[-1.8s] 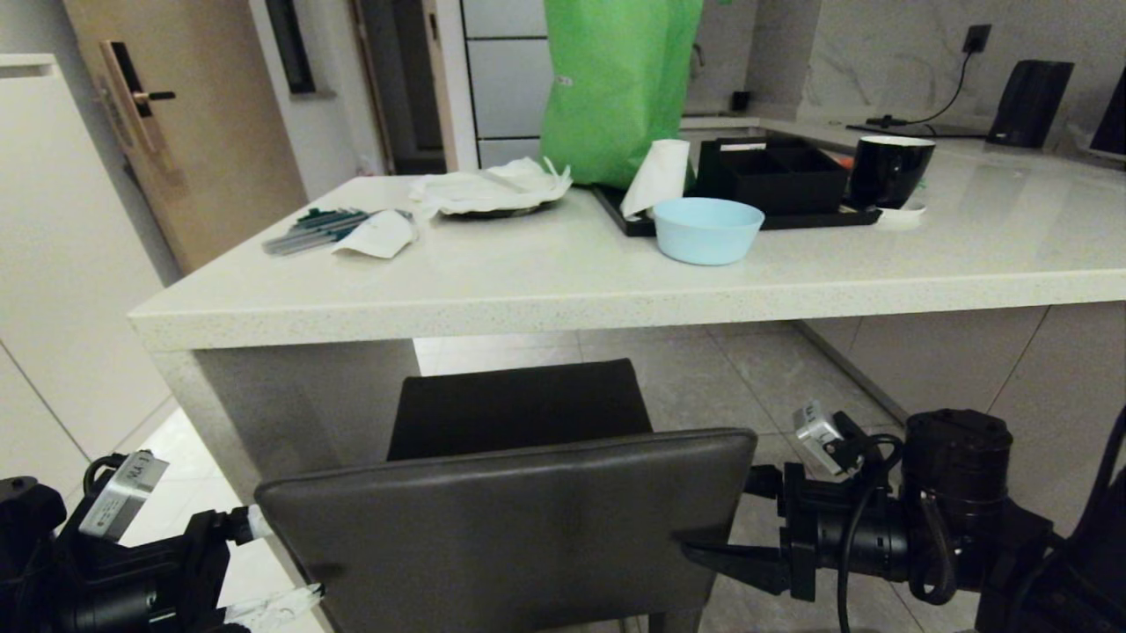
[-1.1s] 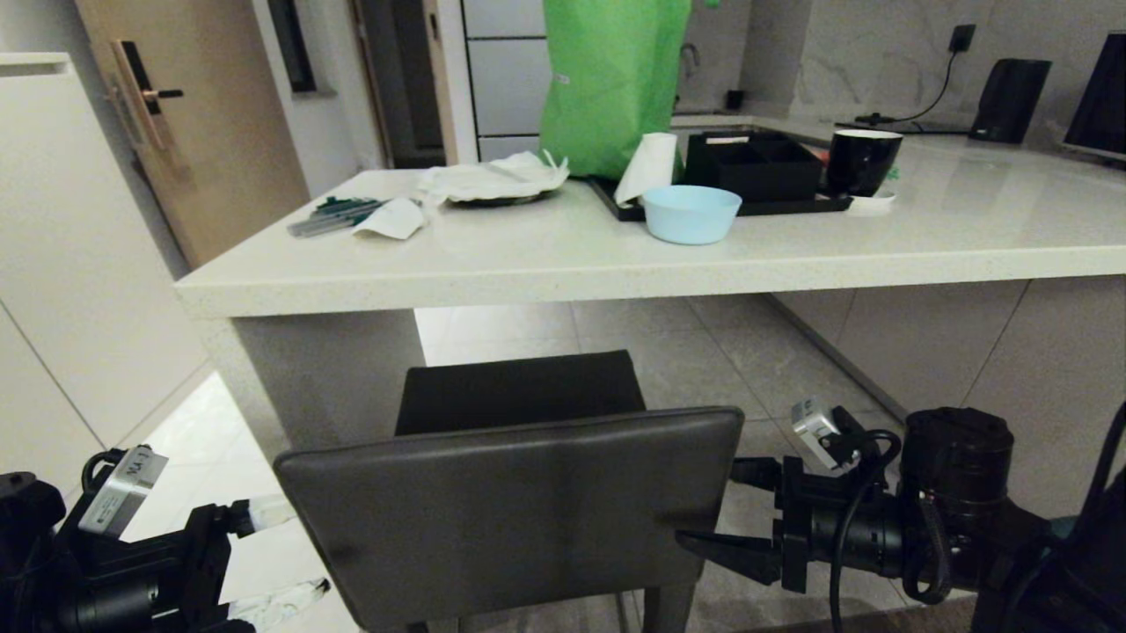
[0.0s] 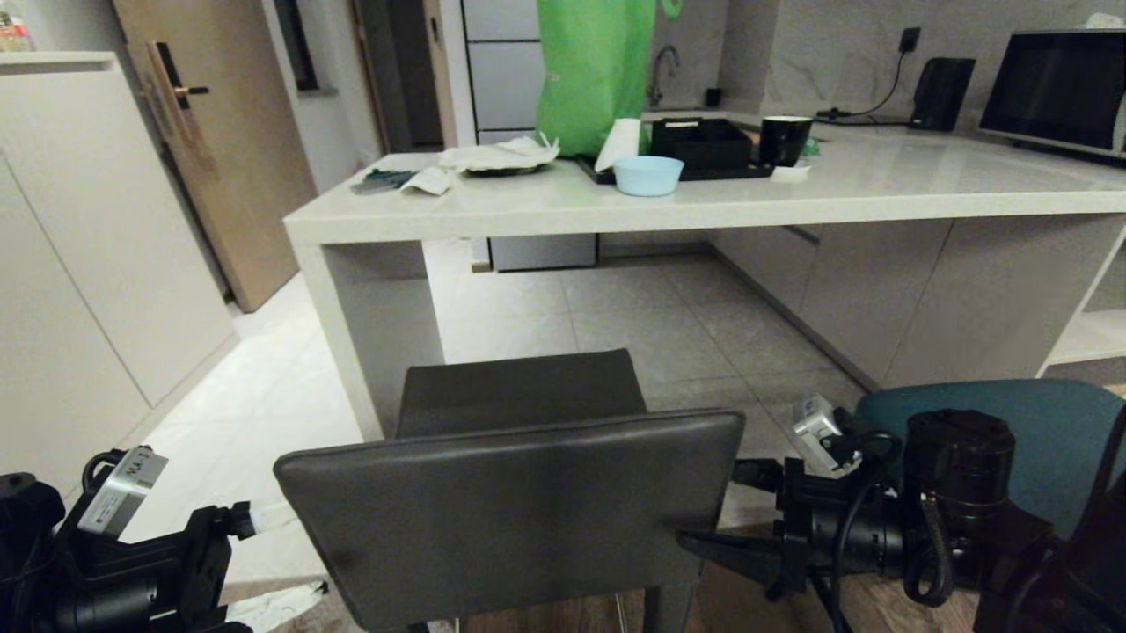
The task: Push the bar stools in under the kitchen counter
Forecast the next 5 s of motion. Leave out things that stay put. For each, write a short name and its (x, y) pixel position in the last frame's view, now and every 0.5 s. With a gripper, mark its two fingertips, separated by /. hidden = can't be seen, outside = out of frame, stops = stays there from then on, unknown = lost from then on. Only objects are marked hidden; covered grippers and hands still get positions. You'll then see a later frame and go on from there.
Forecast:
teal bar stool: (1038, 501) (1002, 480) (978, 475) stops
robot's left gripper: (348, 488)/(348, 571) (348, 487)/(348, 571) (348, 485)/(351, 565) (265, 477)/(268, 544) (179, 449)/(209, 498) (169, 308)/(253, 291) (103, 314)/(205, 314) outside outside outside outside
robot's right gripper: (682, 524)/(699, 450) (683, 524)/(700, 450) (689, 525)/(706, 452) (771, 510)/(787, 448) (846, 397)/(897, 364) (949, 164)/(1059, 190) outside (1026, 187)/outside outside outside outside

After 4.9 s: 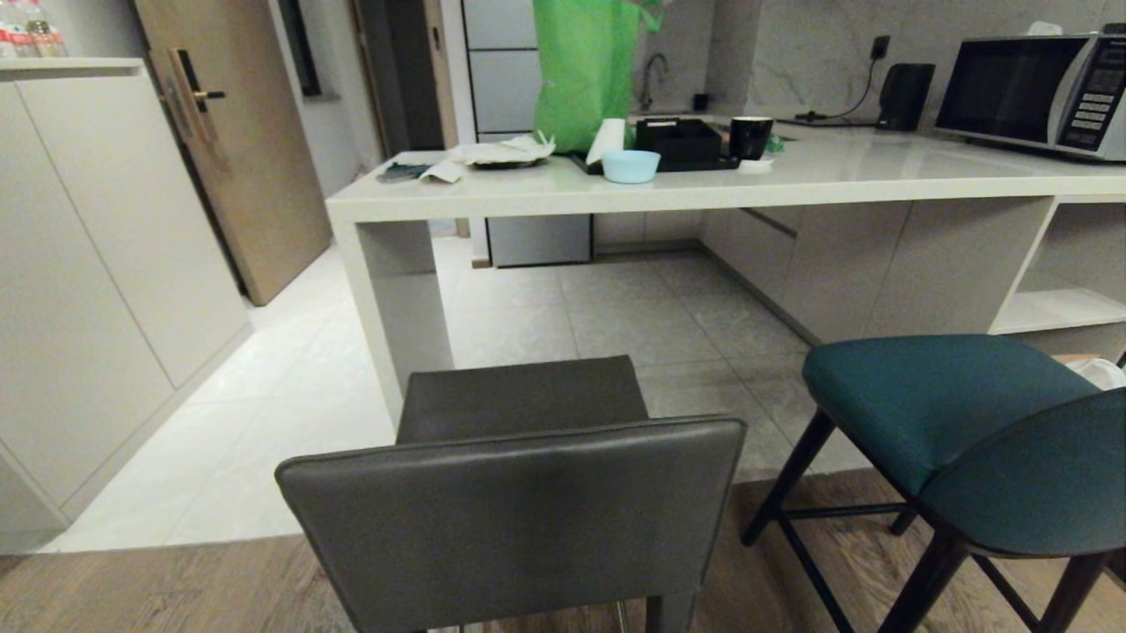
dark gray bar stool: (519, 510) (519, 510) (519, 510) (519, 510) (519, 510) (530, 476) (529, 473) (528, 473) (521, 495) (519, 503) (459, 504)
teal bar stool: (978, 475) (978, 475) (978, 475) (978, 475) (978, 475) (955, 450) (954, 448) (954, 448) (969, 466) (975, 471) (947, 473)

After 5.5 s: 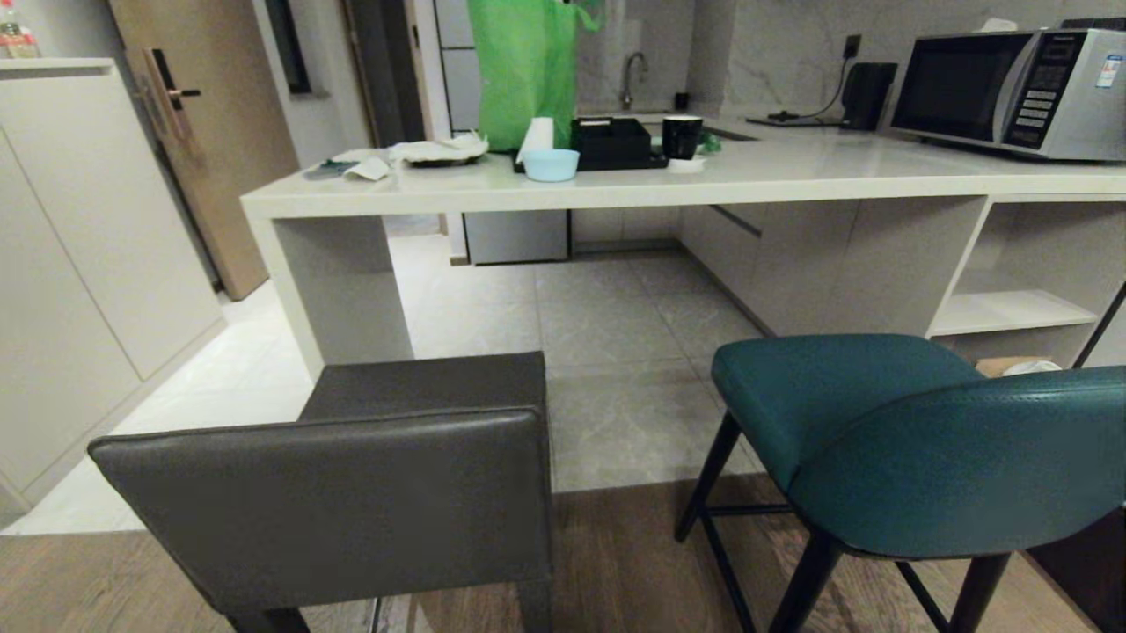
dark gray bar stool: (362, 505) (283, 505) (232, 503) (199, 502) (171, 500) (154, 497) (141, 506) (117, 529) (106, 540) stops
teal bar stool: (903, 475) (864, 476) (810, 478) (740, 479) (666, 481) (609, 483) (593, 498) (600, 526) (603, 540) stops
robot's left gripper: outside outside outside outside outside outside outside outside outside (93, 595)/(97, 597) (299, 535)/(302, 537)
robot's right gripper: outside outside outside outside outside outside outside outside outside outside (952, 520)/(953, 519)

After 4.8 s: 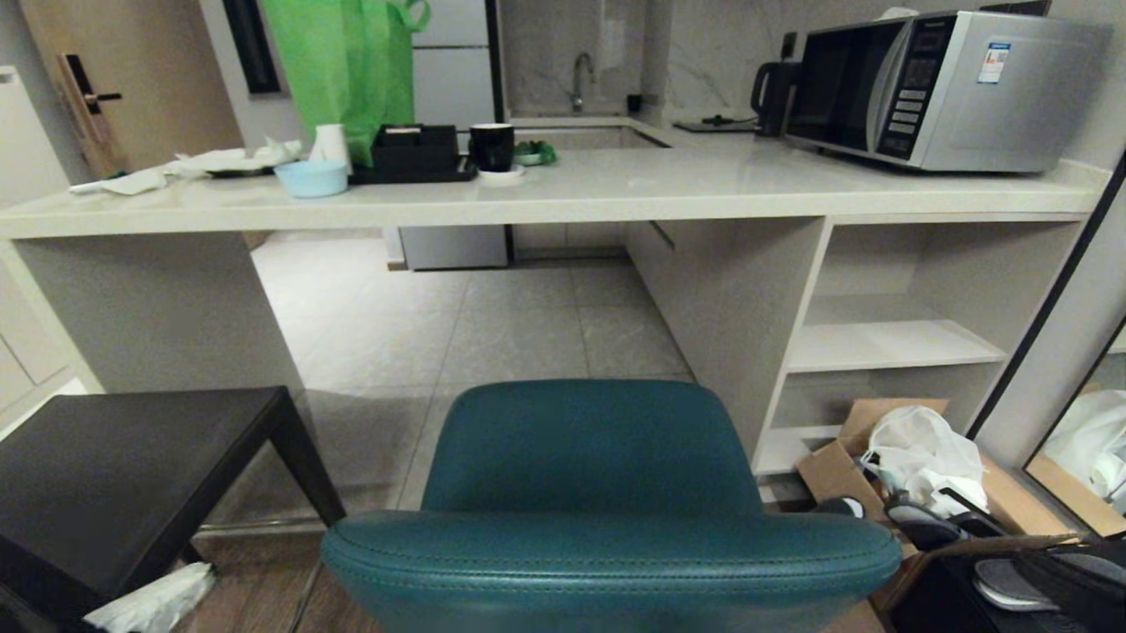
teal bar stool: (603, 540) (606, 538) (612, 531) (603, 517) (600, 500) (607, 491) (607, 491) (603, 491) (598, 481) (586, 472) (581, 469)
robot's left gripper: (238, 550)/(241, 551) (368, 513)/(370, 514) (438, 500)/(440, 502) (463, 511)/(465, 513) (462, 463)/(464, 464) (436, 420)/(438, 421) (410, 450)/(412, 452) (433, 461)/(435, 462) (442, 424)/(445, 425) (436, 404)/(438, 404) (438, 382)/(440, 382)
robot's right gripper: (1033, 527)/(1034, 526) (885, 531)/(886, 529) (833, 515)/(834, 514) (779, 456)/(780, 455) (767, 474)/(768, 473) (781, 490)/(782, 489) (847, 407)/(848, 406) (788, 347)/(789, 347) (755, 384)/(756, 384) (730, 400)/(732, 399) (719, 406)/(720, 405)

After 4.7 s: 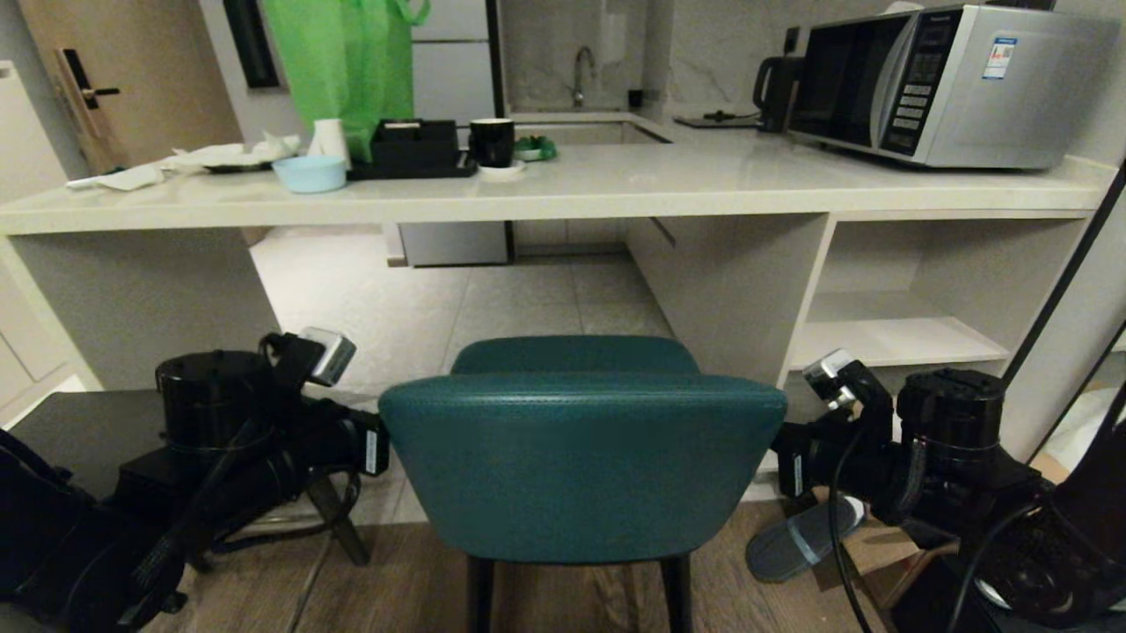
dark gray bar stool: (106, 540) (102, 545) (99, 551) (92, 568) (86, 586) (84, 593) (84, 593) (84, 593) (84, 593) (84, 593) hidden
teal bar stool: (581, 469) (581, 469) (582, 468) (582, 464) (583, 463) (587, 480) (593, 508) (594, 515) (581, 506) (578, 494) (577, 488)
robot's left gripper: (431, 393)/(434, 394) (437, 385)/(440, 385) (437, 401)/(439, 402) (437, 403)/(439, 404) (439, 412)/(442, 413) (439, 417)/(441, 418) (439, 461)/(442, 462) (448, 512)/(451, 513) (449, 510)/(451, 512) (452, 495)/(454, 497) (452, 470)/(454, 471)
robot's right gripper: (721, 406)/(722, 405) (721, 402)/(722, 402) (718, 392)/(719, 391) (716, 387)/(717, 386) (717, 393)/(718, 392) (720, 410)/(721, 409) (730, 481)/(731, 480) (739, 539)/(739, 538) (715, 479)/(716, 478) (706, 452)/(707, 451) (712, 454)/(712, 453)

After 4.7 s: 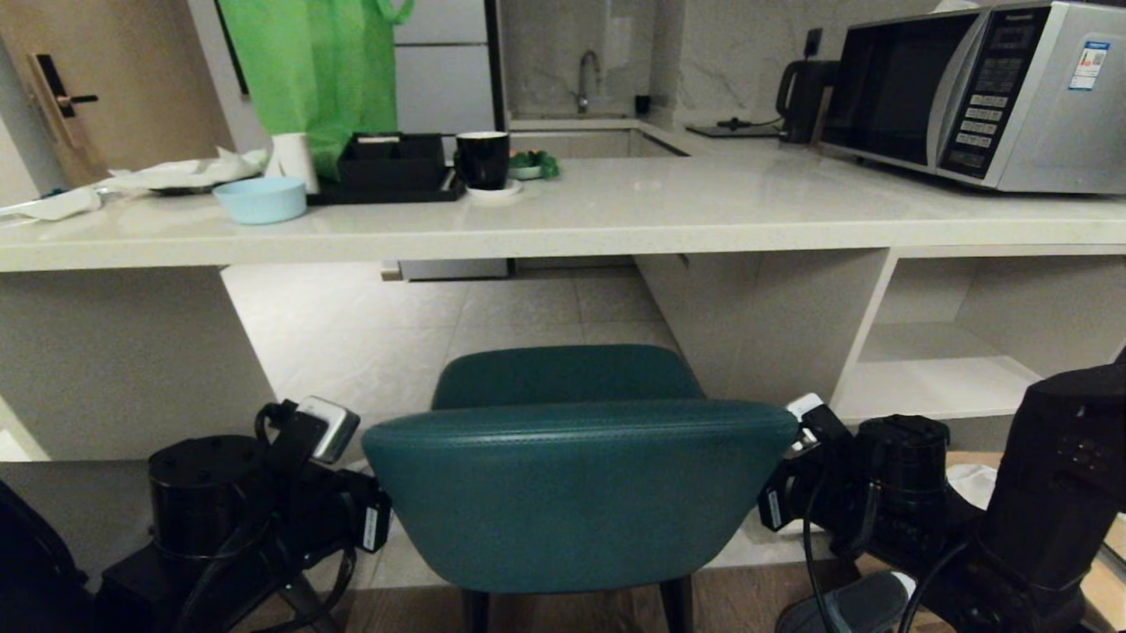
dark gray bar stool: (84, 593) hidden hidden hidden hidden hidden hidden hidden (44, 628) stops
robot's left gripper: (455, 480)/(457, 482) (450, 469)/(452, 470) (447, 471)/(450, 472) (447, 473)/(449, 474) (436, 471)/(438, 472) (348, 421)/(350, 421) (311, 422)/(314, 422) (212, 388)/(215, 388) outside outside outside
robot's right gripper: (709, 453)/(710, 452) (711, 454)/(711, 454) (710, 452)/(711, 451) (711, 456)/(711, 455) (716, 451)/(717, 450) (789, 419)/(791, 418) (823, 418)/(824, 417) (953, 397)/(955, 397) outside outside outside

